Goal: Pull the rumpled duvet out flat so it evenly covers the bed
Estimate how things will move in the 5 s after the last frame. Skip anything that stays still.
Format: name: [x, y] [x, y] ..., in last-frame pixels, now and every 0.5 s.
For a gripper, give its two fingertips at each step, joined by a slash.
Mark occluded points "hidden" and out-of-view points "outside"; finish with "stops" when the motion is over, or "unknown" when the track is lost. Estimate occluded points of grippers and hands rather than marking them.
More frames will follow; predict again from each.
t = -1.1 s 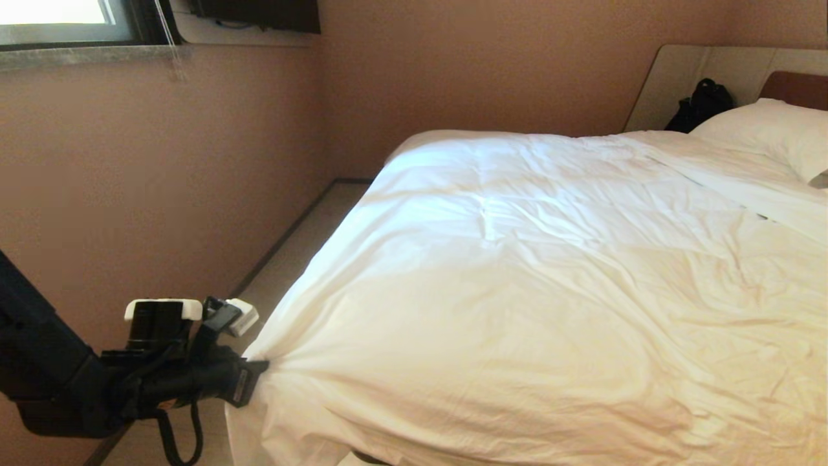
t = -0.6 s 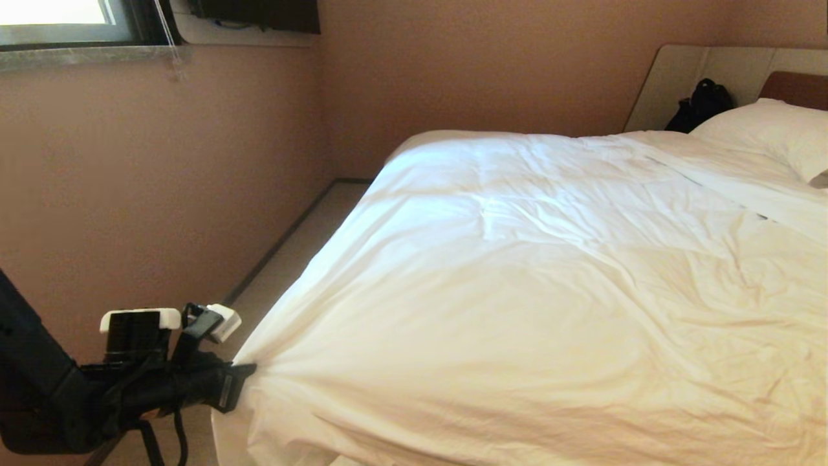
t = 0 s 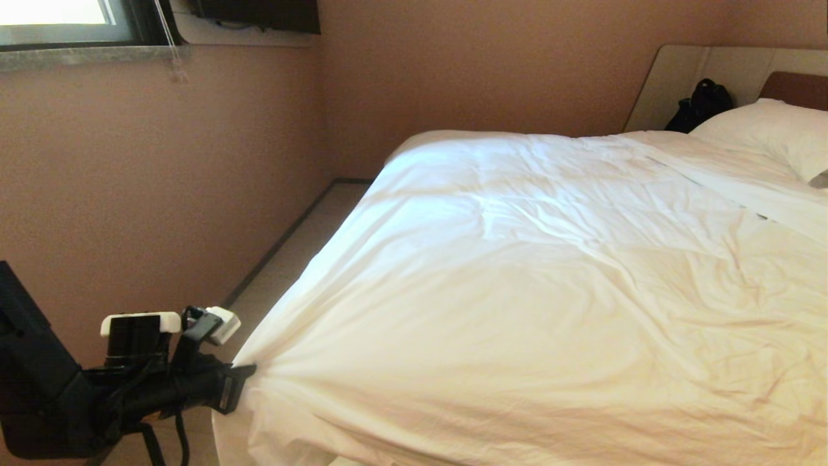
robot's left gripper: [248, 370]/[250, 371] [258, 372]/[260, 373] [261, 378]/[269, 383] [252, 368]/[283, 386] [257, 367]/[297, 377] [271, 381]/[273, 381] [265, 386]/[267, 386] [278, 389]/[279, 389] [279, 429]/[280, 429] [270, 451]/[271, 451] [275, 433]/[277, 433]

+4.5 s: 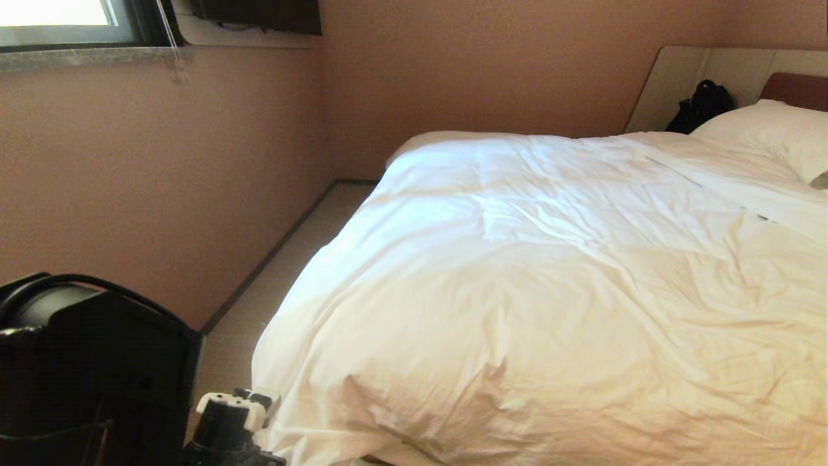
robot's left gripper: [270, 452]/[272, 453] [276, 429]/[277, 430] [247, 331]/[249, 331] [143, 238]/[145, 237] outside outside outside outside outside outside outside

